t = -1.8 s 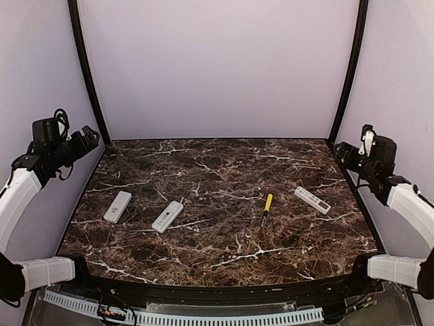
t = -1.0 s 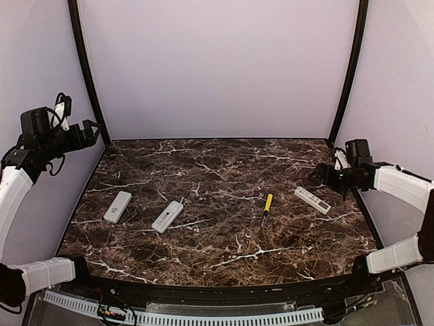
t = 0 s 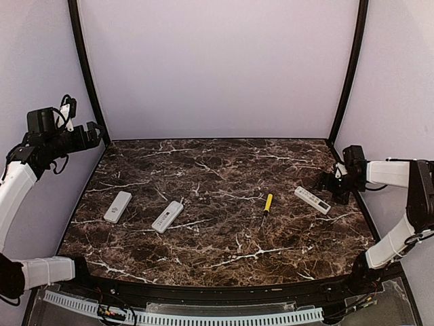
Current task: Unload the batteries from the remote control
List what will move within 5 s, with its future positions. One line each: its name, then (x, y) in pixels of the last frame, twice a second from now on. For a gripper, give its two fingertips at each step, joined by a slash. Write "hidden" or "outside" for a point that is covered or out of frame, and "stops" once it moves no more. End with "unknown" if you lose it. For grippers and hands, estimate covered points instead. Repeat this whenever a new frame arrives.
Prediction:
long white remote control: (313, 200) (312, 200) (310, 201) (307, 202) (306, 202) (292, 188) (241, 166) (217, 172) (207, 178) (204, 185) (203, 189)
robot's left gripper: (82, 135)/(104, 129) (82, 135)/(104, 129) (82, 135)/(104, 129) (82, 135)/(104, 129) (82, 135)/(104, 129) (93, 136)/(114, 132) (151, 138)/(160, 146) (176, 158)/(179, 168) (187, 166)/(183, 174) (190, 164)/(186, 168) (191, 165)/(189, 167)
robot's right gripper: (313, 188)/(331, 198) (310, 196)/(329, 205) (300, 204)/(316, 209) (299, 207)/(314, 210) (301, 210)/(311, 211) (300, 193)/(308, 195) (247, 178)/(252, 179) (219, 183)/(221, 183) (216, 193)/(216, 193) (213, 200)/(213, 200) (213, 202)/(214, 201)

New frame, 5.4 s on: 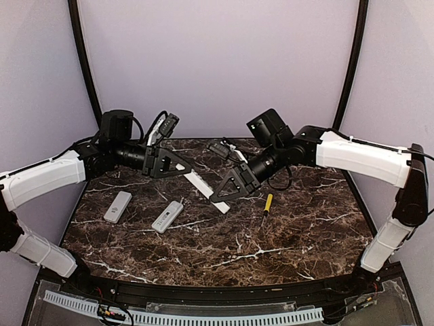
long white remote control: (203, 188) (203, 188) (204, 186) (202, 181) (202, 182) (202, 184) (205, 182) (210, 176) (207, 188) (206, 194) (206, 194)
small white battery cover: hidden hidden hidden (189, 173) (189, 173) (189, 174) (192, 171) (197, 163) (193, 175) (191, 181) (191, 181)
robot's left gripper: (192, 168)/(190, 170) (192, 170)/(190, 170) (192, 170)/(192, 168) (188, 171)/(191, 166) (187, 172)/(191, 167) (188, 174)/(192, 168) (186, 177)/(193, 168) (172, 161)/(184, 169) (187, 170)/(193, 181) (191, 175)/(195, 185) (192, 178)/(194, 184)
robot's right gripper: (213, 201)/(214, 200) (213, 201)/(214, 200) (210, 194)/(215, 190) (204, 195)/(216, 182) (206, 200)/(214, 191) (203, 196)/(210, 189) (202, 194)/(205, 190) (209, 186)/(211, 184) (207, 202)/(208, 201) (206, 204)/(207, 203) (207, 205)/(207, 204)

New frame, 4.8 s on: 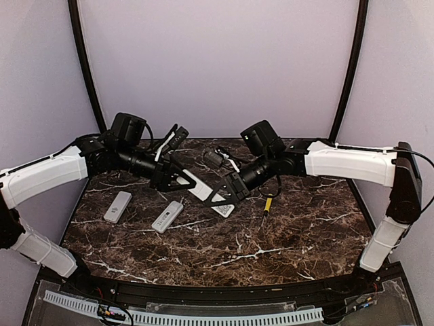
long white remote control: (205, 194) (206, 194) (207, 195) (207, 196) (208, 196) (209, 197) (211, 197) (214, 196) (225, 187) (235, 174) (230, 178)
small white battery cover: (191, 181) (191, 181) (192, 183) (192, 184) (189, 182) (187, 181) (185, 179) (183, 178) (176, 166) (176, 176) (184, 183)
robot's left gripper: (191, 177)/(194, 184) (192, 178)/(194, 183) (191, 179)/(193, 183) (191, 181)/(191, 184) (189, 180)/(190, 185) (185, 179)/(186, 182) (182, 179)/(182, 180) (181, 179)/(181, 180) (174, 167)/(174, 167) (174, 175)/(175, 175) (185, 183)/(185, 183)
robot's right gripper: (207, 205)/(207, 204) (207, 205)/(208, 204) (208, 206)/(209, 205) (209, 208)/(210, 207) (209, 208)/(210, 207) (210, 208)/(211, 207) (210, 210)/(212, 209) (213, 208)/(214, 207) (224, 197)/(226, 197) (234, 184)/(236, 183) (227, 189)/(230, 187)

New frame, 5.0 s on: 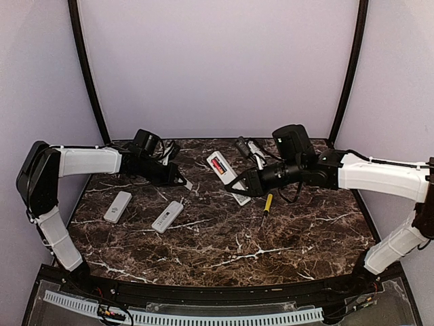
long white remote control: (229, 178) (230, 179) (231, 179) (233, 177) (237, 169) (237, 162) (231, 157) (232, 153) (232, 153) (233, 154) (233, 158)
small white battery cover: (185, 183) (187, 188) (189, 193) stops
robot's left gripper: (185, 183)/(186, 183) (186, 189)/(187, 188) (181, 190)/(185, 189) (176, 189)/(185, 188) (161, 140)/(175, 137) (193, 149)/(199, 149) (214, 152)/(216, 151) (231, 152)/(231, 151) (233, 151)/(234, 150) (234, 151)/(234, 151) (234, 154)/(234, 154)
robot's right gripper: (227, 189)/(230, 187) (228, 192)/(231, 190) (229, 191)/(232, 189) (230, 189)/(233, 188) (237, 180)/(240, 179) (231, 177)/(234, 176) (226, 167)/(228, 165) (226, 164)/(228, 163) (227, 163)/(228, 162) (228, 164)/(229, 163) (230, 167)/(236, 164)

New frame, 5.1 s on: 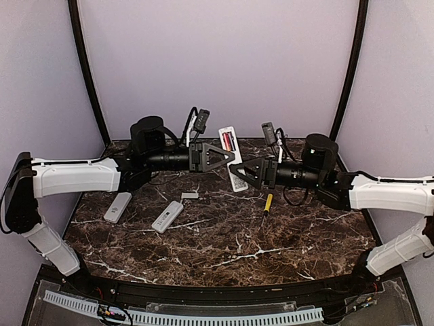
long white remote control: (233, 159) (218, 176) (219, 184) (221, 181) (224, 167) (227, 148) (231, 146) (231, 147) (220, 150) (205, 160) (200, 167)
robot's left gripper: (232, 157)/(233, 156) (219, 173)/(221, 174) (217, 183)/(218, 185) (220, 184)/(221, 186) (219, 167)/(223, 174) (221, 163)/(220, 166) (219, 157)/(218, 159) (219, 159)/(219, 160) (209, 157)/(209, 157) (191, 165)/(191, 165) (185, 174)/(185, 174)
robot's right gripper: (232, 169)/(240, 165) (225, 156)/(234, 150) (216, 171)/(218, 169) (215, 166)/(215, 165) (226, 144)/(226, 143) (232, 125)/(233, 125) (242, 122)/(243, 122) (243, 125)/(244, 125) (242, 129)/(247, 132) (240, 136)/(251, 139) (223, 152)/(228, 151)

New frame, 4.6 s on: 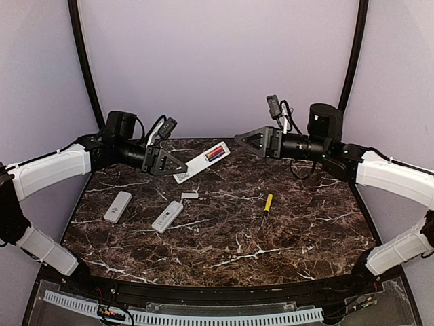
long white remote control: (201, 162) (199, 168) (200, 164) (201, 159) (202, 154) (203, 146) (204, 146) (202, 172) (203, 202) (206, 212) (208, 214)
robot's left gripper: (187, 169)/(186, 169) (185, 174)/(184, 174) (185, 174)/(184, 174) (186, 171)/(184, 171) (184, 162)/(183, 159) (188, 156)/(185, 154) (188, 153)/(187, 152) (189, 172)/(189, 172) (192, 202)/(194, 202) (197, 208)/(199, 208) (199, 211)/(204, 210)
robot's right gripper: (236, 141)/(245, 141) (220, 159)/(223, 158) (216, 157)/(218, 157) (217, 156)/(218, 156) (222, 144)/(223, 144) (222, 140)/(223, 140) (224, 142)/(224, 142) (231, 147)/(237, 151) (255, 137)/(268, 142) (255, 148)/(269, 154) (250, 153)/(264, 158)

